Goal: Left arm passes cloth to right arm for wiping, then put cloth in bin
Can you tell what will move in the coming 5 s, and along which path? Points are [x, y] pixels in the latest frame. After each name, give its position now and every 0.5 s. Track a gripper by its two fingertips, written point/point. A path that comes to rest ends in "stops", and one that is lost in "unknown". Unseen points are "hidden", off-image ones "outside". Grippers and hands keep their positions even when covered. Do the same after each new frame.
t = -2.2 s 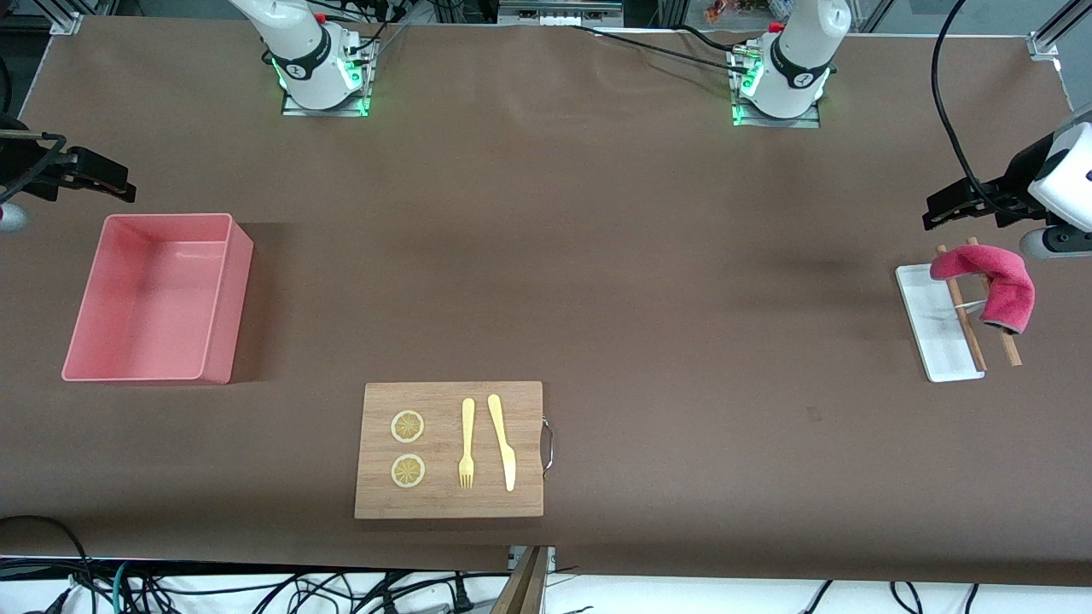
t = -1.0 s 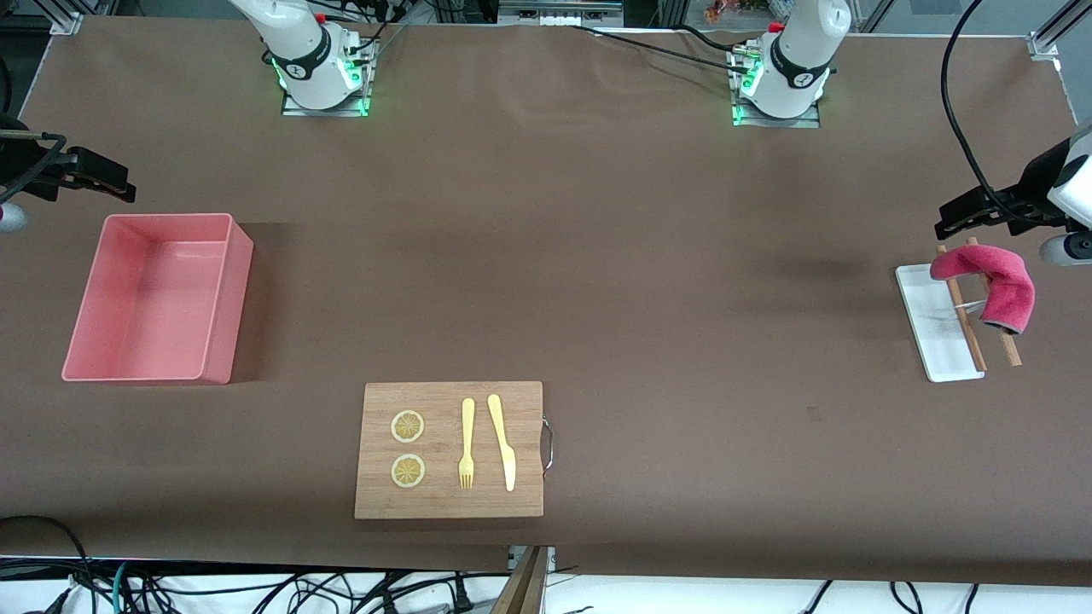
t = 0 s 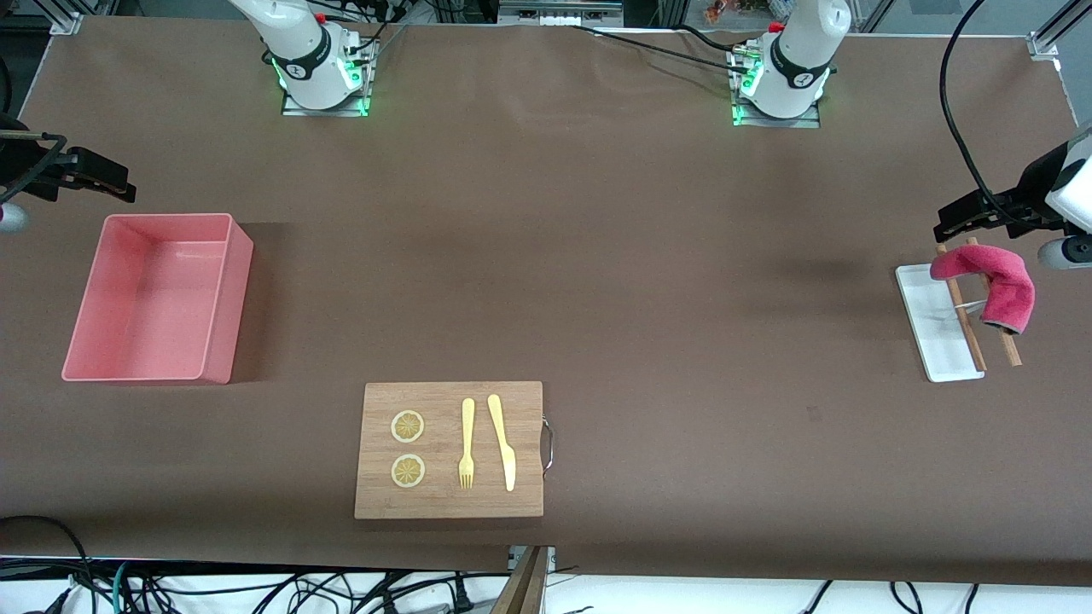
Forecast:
pink cloth: [993, 283] [993, 283] [993, 283] [993, 283] [993, 283] [993, 284] [994, 286] [995, 288] [921, 286] [771, 276] [628, 265]
robot's left gripper: [939, 235]/[1006, 230] [962, 236]/[1032, 227] [994, 238]/[1067, 226] [1020, 279]/[1085, 269] [1013, 287]/[1067, 278] [1024, 285]/[1044, 282] [1019, 287]/[1022, 287] [1027, 290]/[1029, 290] [976, 285]/[978, 285] [778, 263]/[780, 263] [641, 249]/[642, 249]
robot's right gripper: [58, 194]/[130, 196] [59, 194]/[130, 196] [59, 194]/[130, 196] [59, 195]/[130, 196] [59, 195]/[130, 196] [59, 195]/[130, 196] [59, 196]/[130, 197] [66, 204]/[136, 206] [85, 222]/[152, 223] [122, 239]/[185, 242] [229, 280]/[285, 293]

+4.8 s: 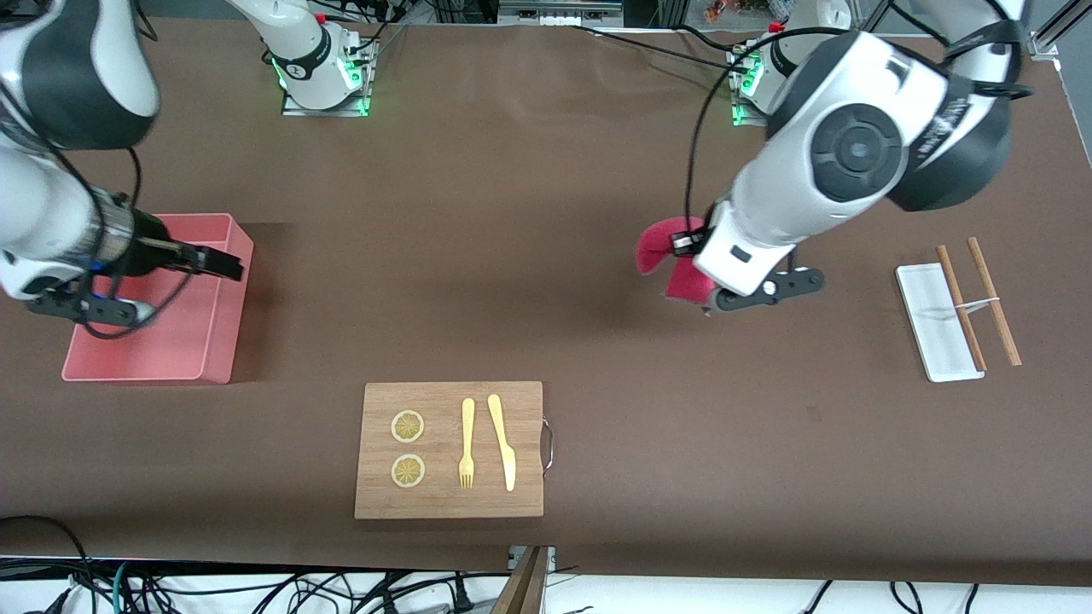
pink cloth: [677, 261] [582, 269] [545, 282] [532, 287] [533, 287] [535, 287] [537, 287] [539, 288] [541, 288] [544, 290] [549, 298]
robot's left gripper: [697, 250]/[699, 249] [594, 259]/[595, 258] [544, 273]/[544, 271] [545, 275]/[545, 274] [545, 275]/[546, 274] [546, 276]/[547, 275] [547, 277]/[547, 275] [547, 277]/[548, 276] [551, 280]/[551, 278] stops
robot's right gripper: [180, 265]/[239, 275] [277, 285]/[327, 304] [371, 289]/[412, 320] [406, 293]/[437, 332] [459, 297]/[486, 337] [476, 290]/[499, 332] [488, 282]/[511, 324] [494, 282]/[515, 322] [506, 287]/[519, 314] [519, 296]/[521, 301] [519, 298]/[520, 299]

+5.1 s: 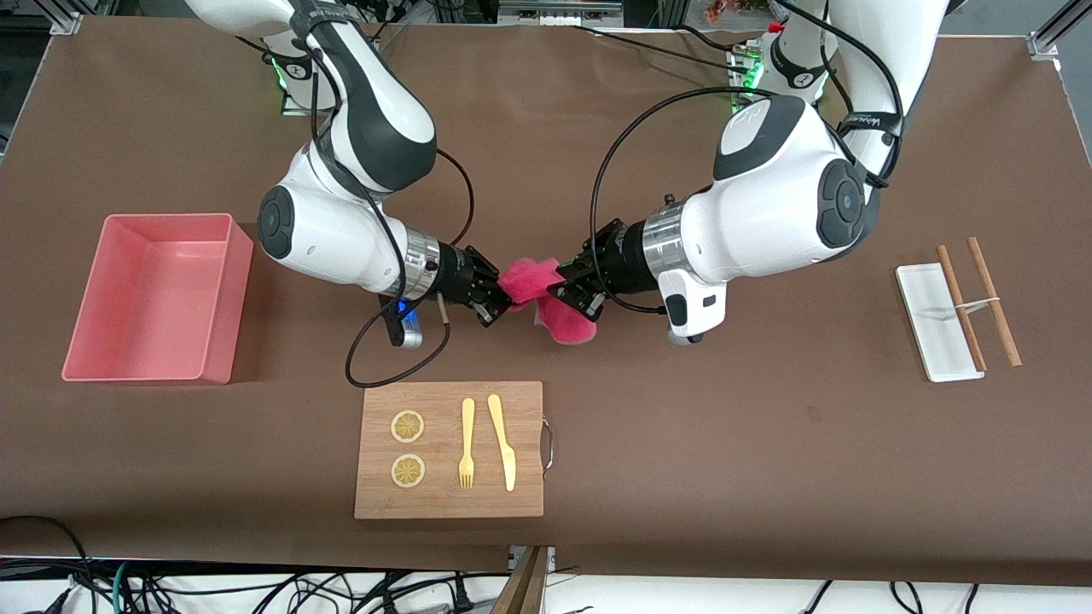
pink cloth: [549, 298] [548, 302] [527, 282] [499, 274] [436, 283] [368, 293] [322, 296] [332, 299] [360, 303] [431, 299] [488, 284]
robot's left gripper: [550, 290]/[557, 273] [587, 309]/[614, 260] [719, 312]/[755, 266] [853, 276]/[902, 249] [850, 209]/[910, 194] [850, 214]/[909, 201] [856, 214]/[917, 207] [864, 206]/[931, 204] [890, 207]/[959, 205] [887, 210]/[956, 209] [894, 218]/[965, 217]
robot's right gripper: [519, 298]/[520, 299] [532, 291]/[532, 292] [513, 272]/[514, 273] [464, 273]/[466, 273] [394, 296]/[395, 297] [305, 310]/[307, 311] [263, 322]/[264, 322] [292, 336]/[294, 336] [365, 332]/[366, 332] [441, 316]/[443, 316] [495, 301]/[496, 302]

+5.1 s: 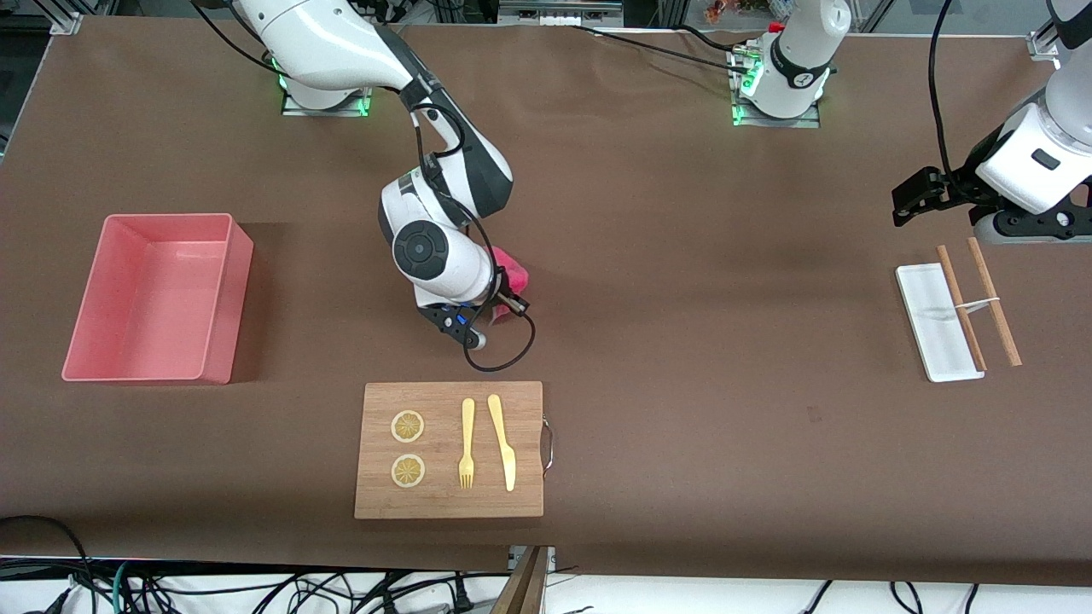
pink cloth: [502, 280] [462, 286] [422, 293] [376, 302] [304, 315] [188, 276] [135, 263] [149, 281] [162, 300] [172, 307] [186, 280]
robot's right gripper: [508, 298]/[509, 299] [503, 304]/[504, 304] [405, 315]/[406, 315] [321, 325]/[322, 325] [267, 305]/[269, 305] [136, 272]/[138, 272] [80, 257]/[82, 257] [89, 264]/[91, 264] [105, 297]/[107, 297] [128, 312]/[144, 309] [72, 307]/[127, 298]

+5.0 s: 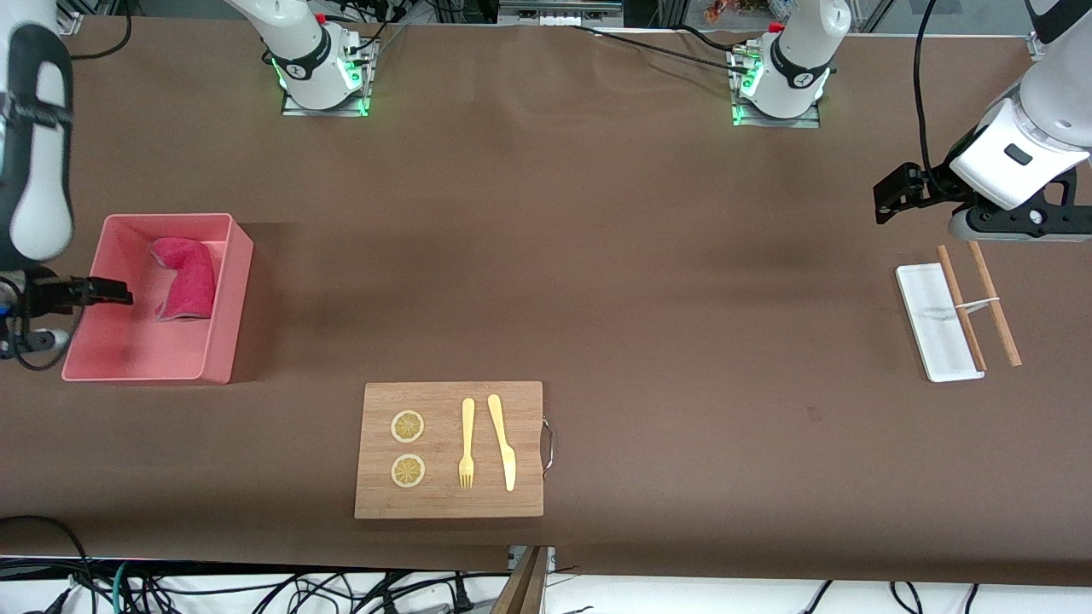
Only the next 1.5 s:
robot's right gripper: [74, 308]/[128, 300] [71, 254]/[132, 250] [91, 199]/[157, 201] [55, 173]/[127, 177]

